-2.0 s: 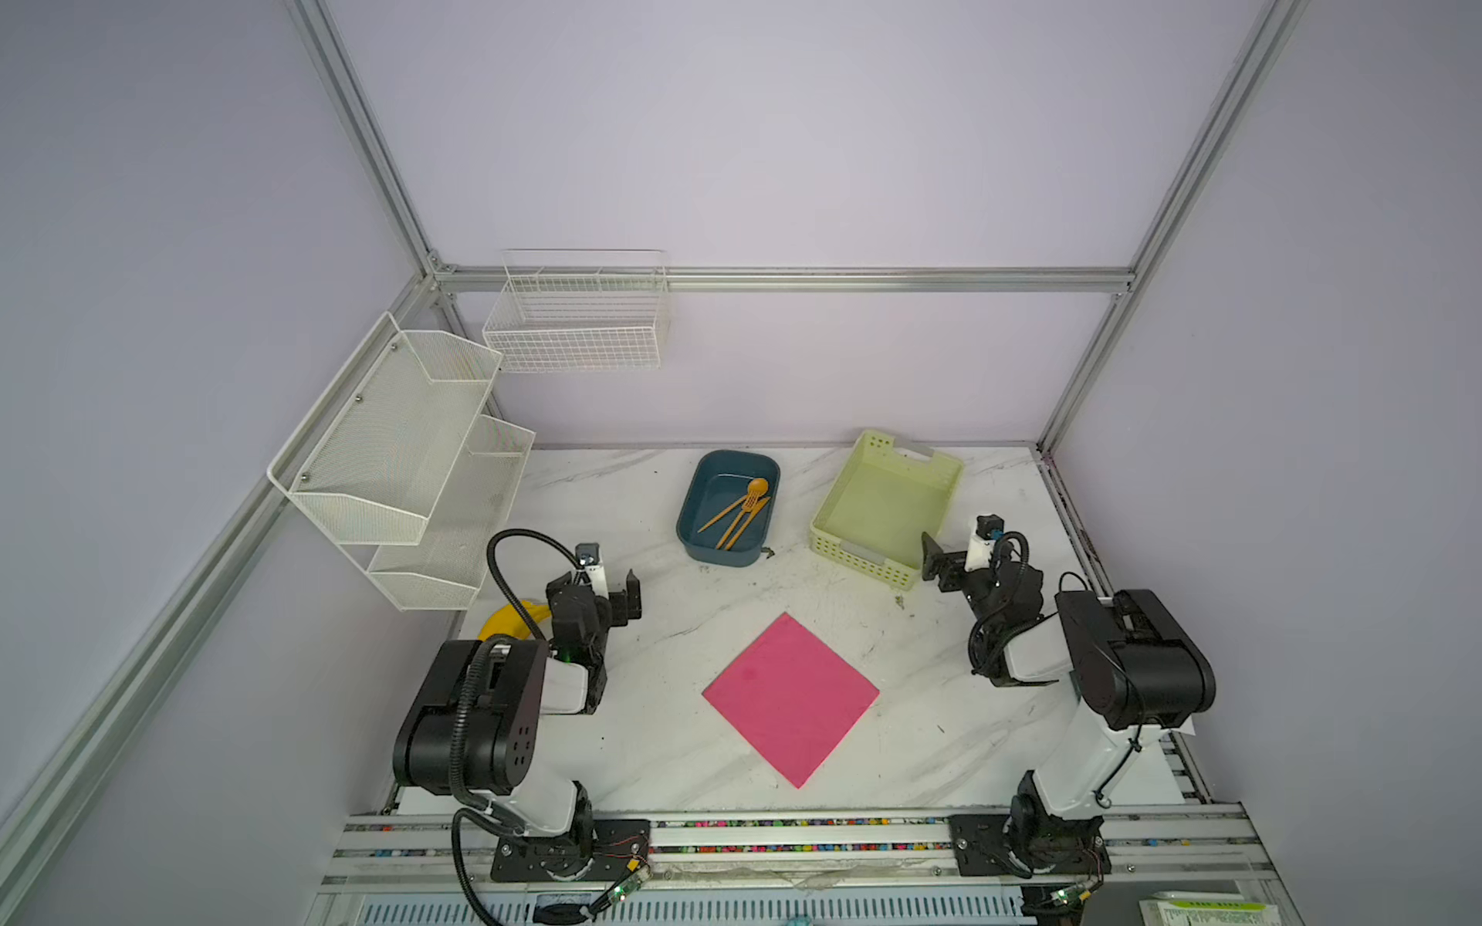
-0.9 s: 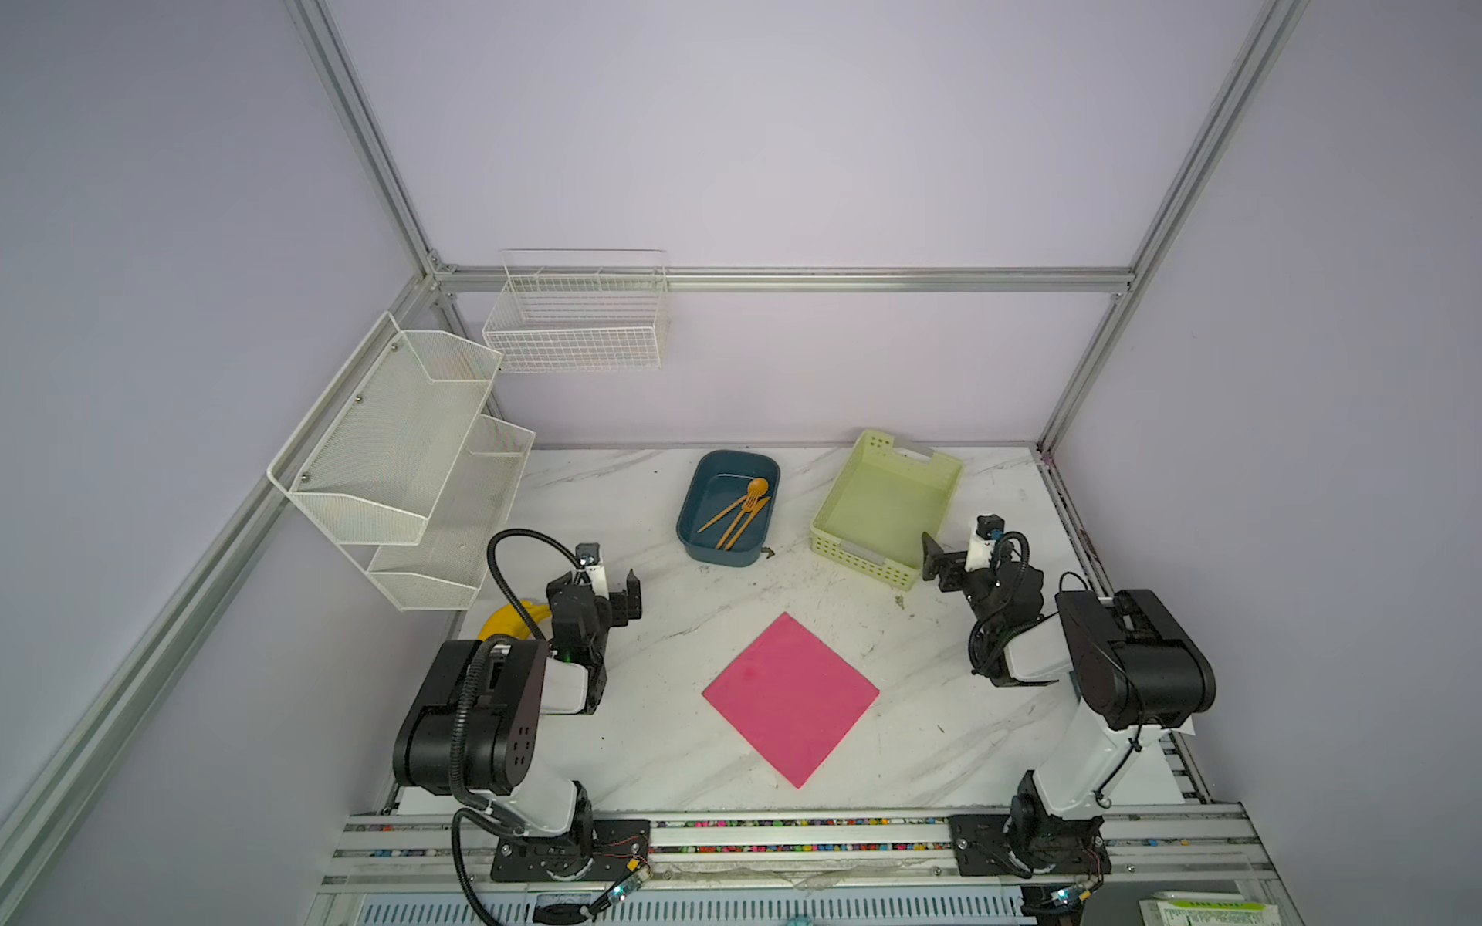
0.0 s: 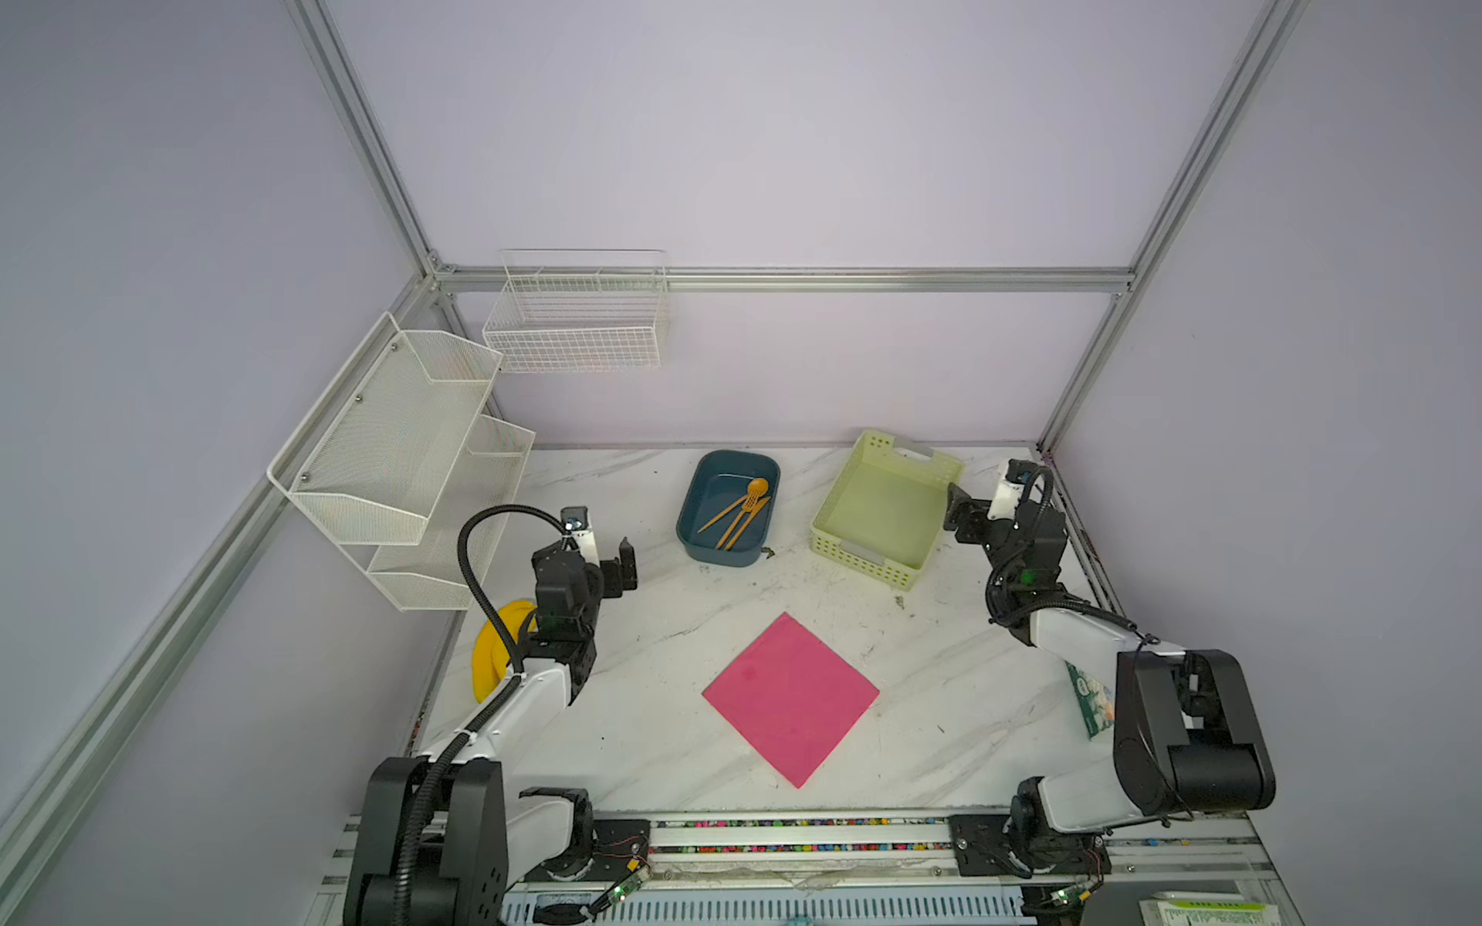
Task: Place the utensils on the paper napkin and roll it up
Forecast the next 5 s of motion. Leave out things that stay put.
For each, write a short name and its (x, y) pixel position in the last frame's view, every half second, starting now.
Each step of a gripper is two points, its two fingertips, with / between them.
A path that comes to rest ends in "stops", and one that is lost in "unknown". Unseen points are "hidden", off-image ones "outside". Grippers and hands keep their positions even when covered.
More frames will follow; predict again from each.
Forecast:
teal tub: (727, 507) (727, 507) (727, 507) (727, 507) (727, 507) (727, 507) (727, 507) (726, 509) (721, 521) (715, 536) (713, 537)
orange spoon: (736, 502) (736, 502) (736, 502) (736, 502) (736, 502) (736, 502) (736, 502) (735, 504) (729, 515) (721, 529) (718, 530)
orange fork: (739, 521) (739, 521) (739, 521) (739, 521) (739, 521) (739, 521) (739, 521) (737, 523) (729, 535) (722, 549) (722, 551)
orange knife: (748, 521) (748, 521) (748, 521) (748, 521) (748, 521) (748, 521) (748, 521) (746, 524) (740, 537) (733, 551) (732, 551)
robot's left gripper: (564, 543)/(625, 541) (600, 533)/(653, 531) (624, 548)/(679, 557) (636, 562)/(690, 580) (634, 563)/(688, 580) (650, 559)/(701, 571) (680, 489)/(726, 499) (662, 524)/(708, 533) (639, 562)/(689, 564) (636, 565)/(686, 564) (689, 533)/(717, 534)
robot's right gripper: (951, 486)/(997, 489) (939, 511)/(963, 519) (924, 526)/(945, 534) (935, 530)/(943, 532) (941, 524)/(945, 524) (946, 511)/(965, 514) (945, 481)/(965, 486) (941, 486)/(961, 490) (933, 494)/(954, 498) (921, 491)/(941, 495) (917, 485)/(938, 489)

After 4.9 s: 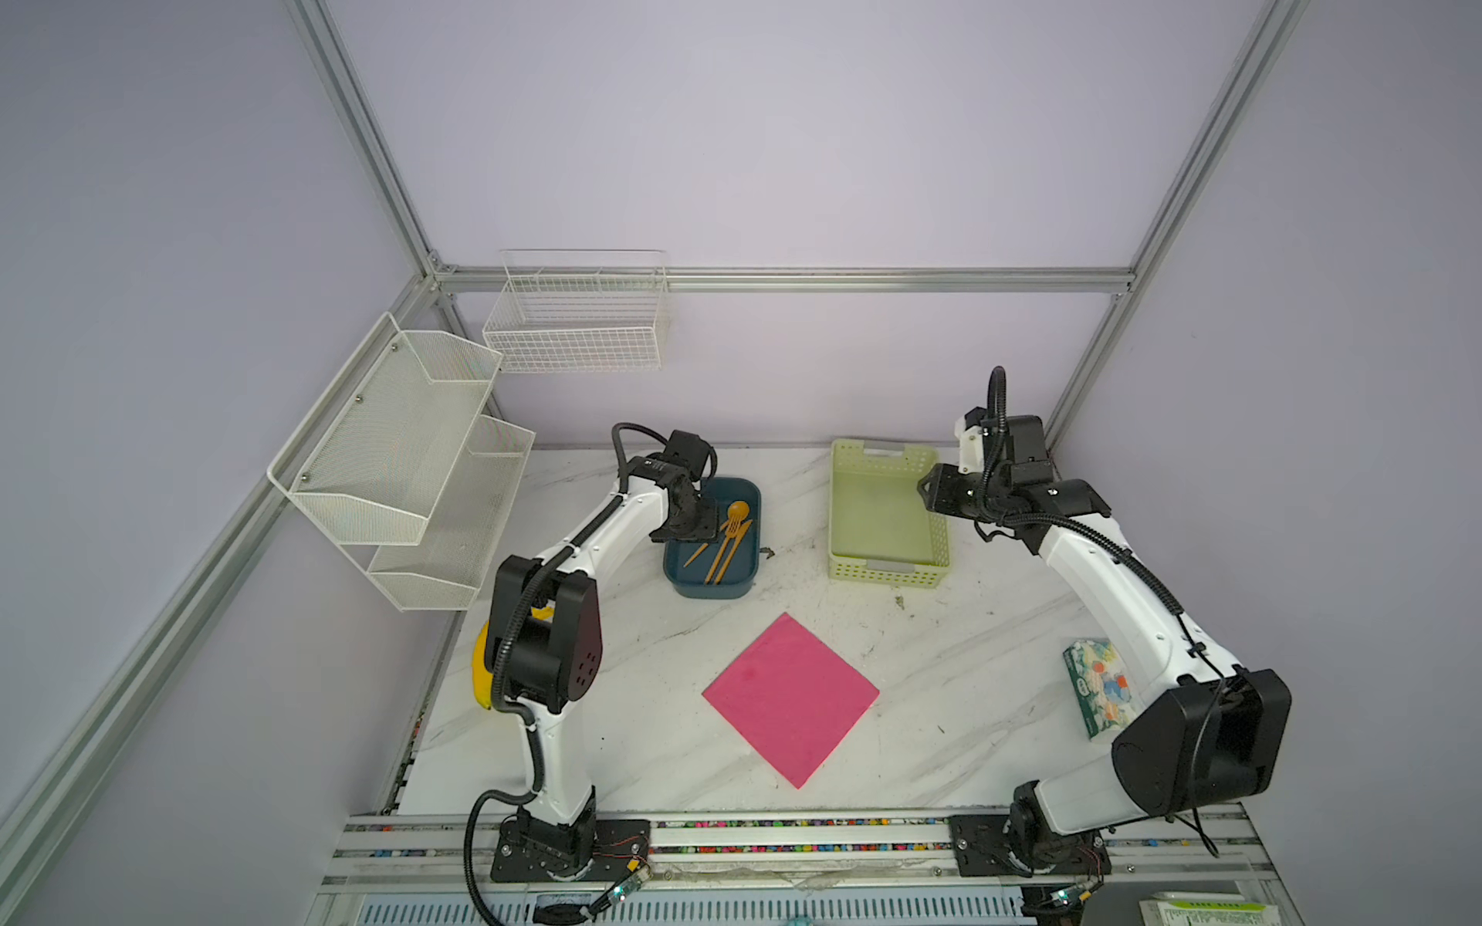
orange spoon: (718, 530) (718, 530) (718, 530) (716, 530) (716, 526) (712, 501) (707, 505) (722, 563) (753, 633) (773, 669) (775, 676)
robot's left gripper: (678, 533)/(713, 533) (709, 533)/(728, 537) (717, 528)/(725, 531) (717, 527)/(722, 529) (718, 525)/(720, 526) (714, 509)/(715, 509) (702, 492)/(703, 492) (729, 554)/(731, 554) (757, 631)/(758, 631) (776, 661)/(778, 661) (775, 668)/(777, 668)
robot's right gripper: (917, 485)/(938, 489) (917, 486)/(938, 490) (916, 491)/(937, 495) (915, 493)/(936, 497) (916, 494)/(936, 497) (916, 493)/(937, 496) (919, 490)/(939, 493) (921, 501)/(942, 504) (924, 509)/(944, 512) stops

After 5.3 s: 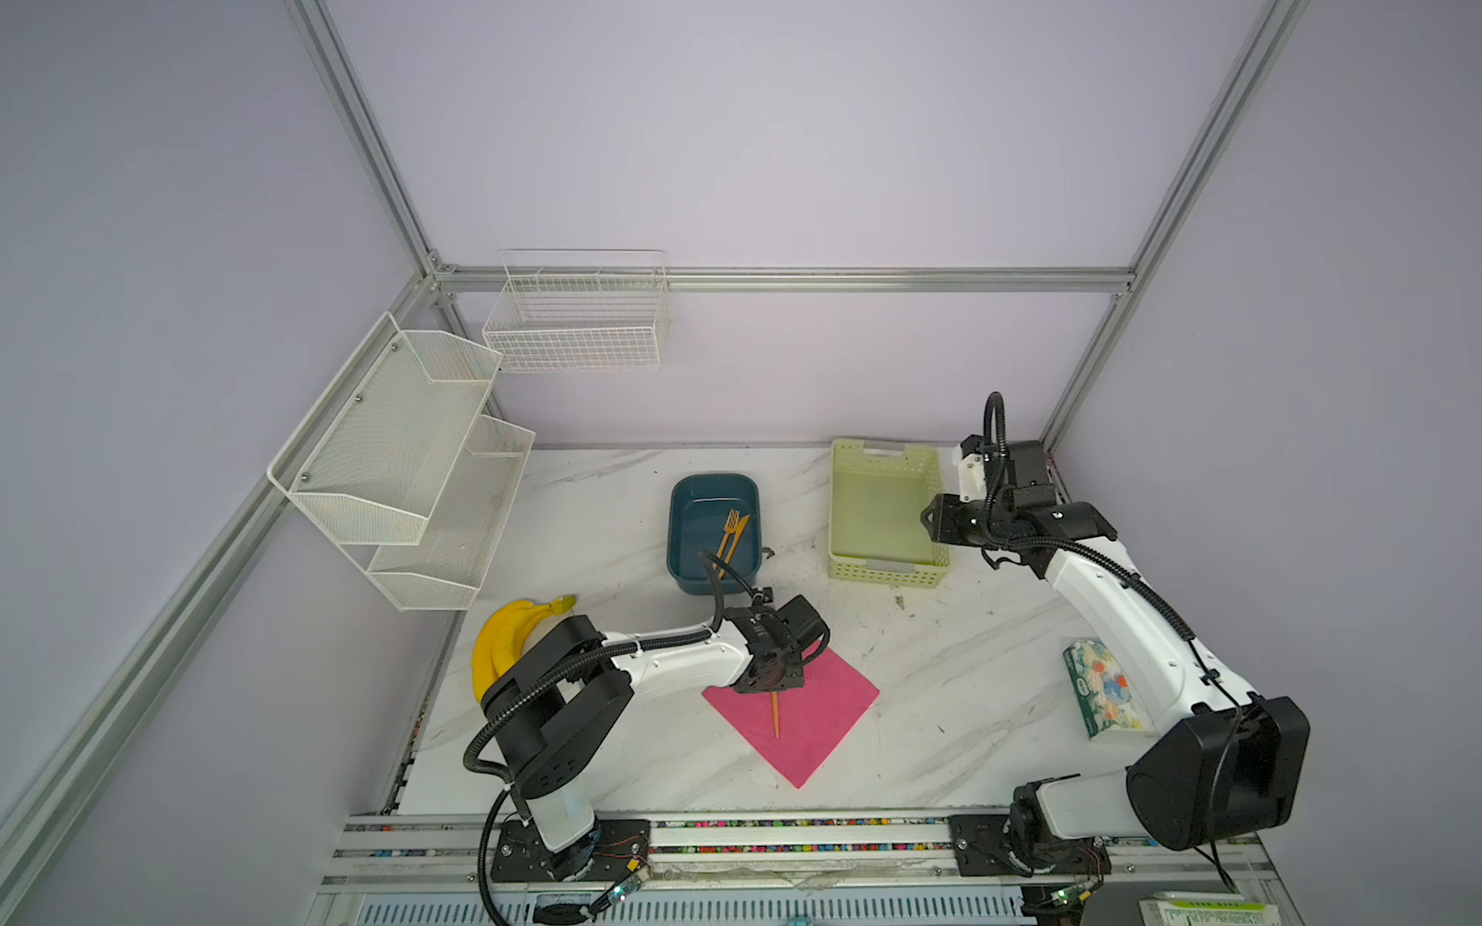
robot's left gripper: (774, 673)/(775, 673) (770, 674)/(772, 674) (769, 673)/(770, 673) (766, 671)/(767, 671) (764, 667)/(765, 667) (762, 666)/(764, 666) (762, 667)/(766, 667) (761, 668)/(771, 668) (758, 665)/(772, 665) (760, 624)/(776, 624) (727, 586)/(744, 587)

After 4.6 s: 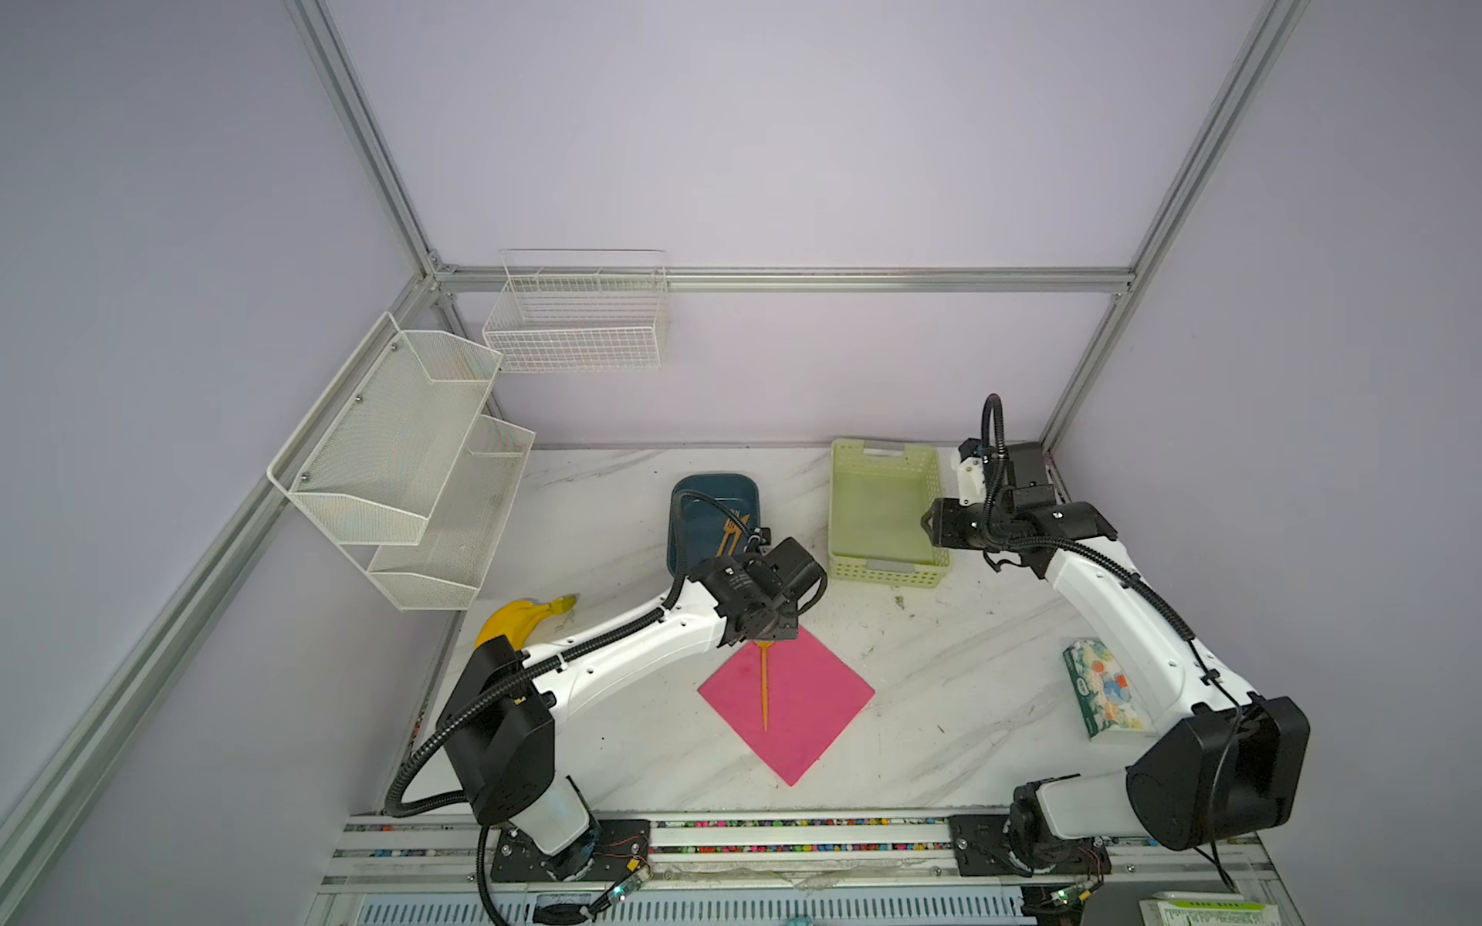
robot's left gripper: (758, 615)/(774, 616) (723, 575)/(740, 576) (716, 553)/(732, 556) (714, 536)/(727, 539) (720, 534)/(732, 537) (724, 536)/(732, 538) (726, 535)/(732, 536) (727, 535)/(730, 535) (724, 520)/(725, 520) (721, 496)/(722, 496) (729, 525)/(730, 525)
robot's right gripper: (921, 521)/(945, 522) (918, 522)/(940, 524) (920, 515)/(942, 517) (917, 507)/(938, 509) (910, 496)/(931, 497) (908, 498)/(928, 498) (908, 498)/(928, 498) (908, 496)/(927, 497) (907, 495)/(927, 496) (914, 492)/(934, 492) (922, 495)/(942, 495)

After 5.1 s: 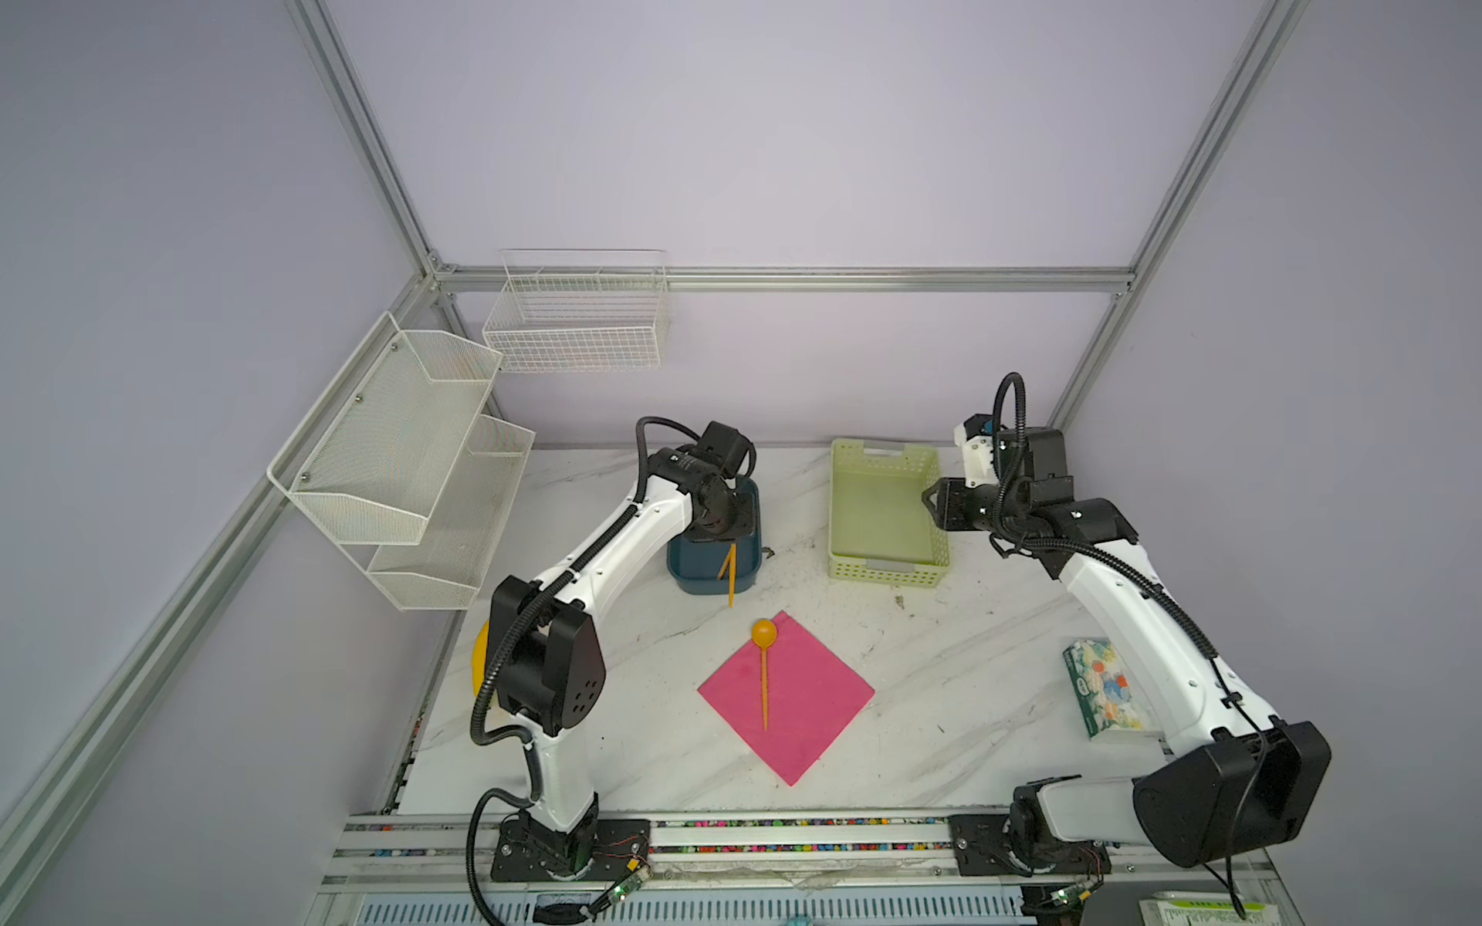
orange fork: (734, 558) (773, 600) (792, 643) (799, 675) (791, 678) stops
robot's left gripper: (736, 533)/(737, 533) (774, 577)/(776, 577) (803, 629)/(804, 629) (801, 652)/(802, 652) (791, 656)/(792, 656) (788, 661)/(789, 661) stops

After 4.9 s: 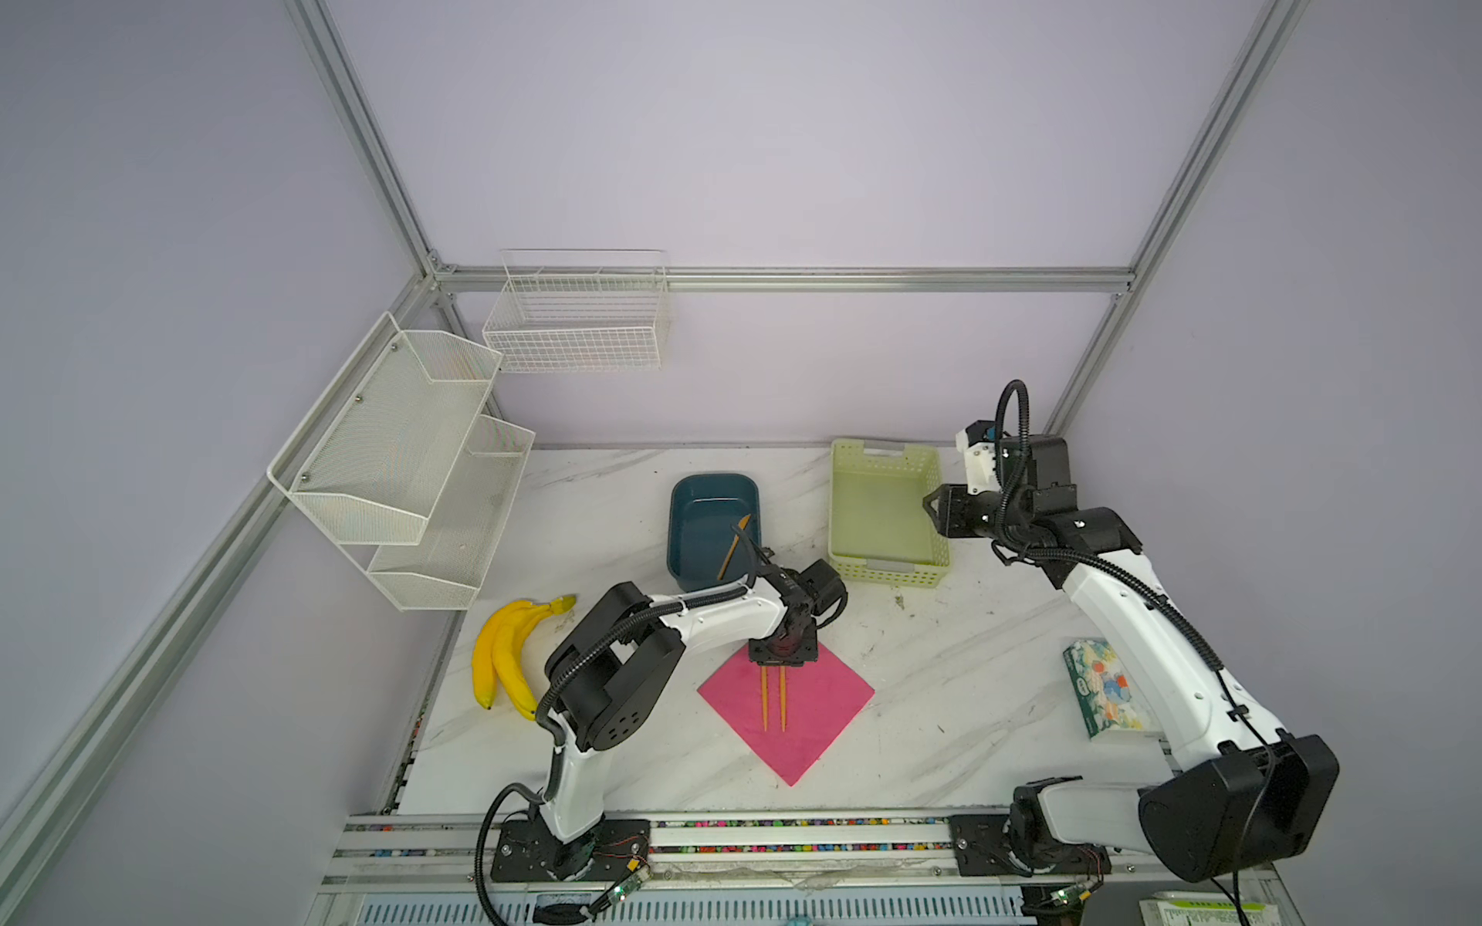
robot's left gripper: (778, 656)/(790, 656) (771, 639)/(784, 639) (742, 584)/(763, 587) (663, 562)/(691, 567) (636, 559)/(663, 561) (620, 551)/(650, 552) (626, 551)/(655, 551) (653, 578)/(675, 577) (697, 552)/(714, 550) (713, 547)/(729, 548) (727, 547)/(741, 549)
robot's right gripper: (923, 502)/(944, 501) (923, 502)/(944, 501) (904, 510)/(925, 509) (827, 522)/(844, 523) (747, 521)/(764, 523) (734, 539)/(750, 543) (725, 541)/(740, 545) (726, 513)/(741, 516) (748, 483)/(765, 486) (795, 463)/(812, 467) (813, 464)/(830, 468)

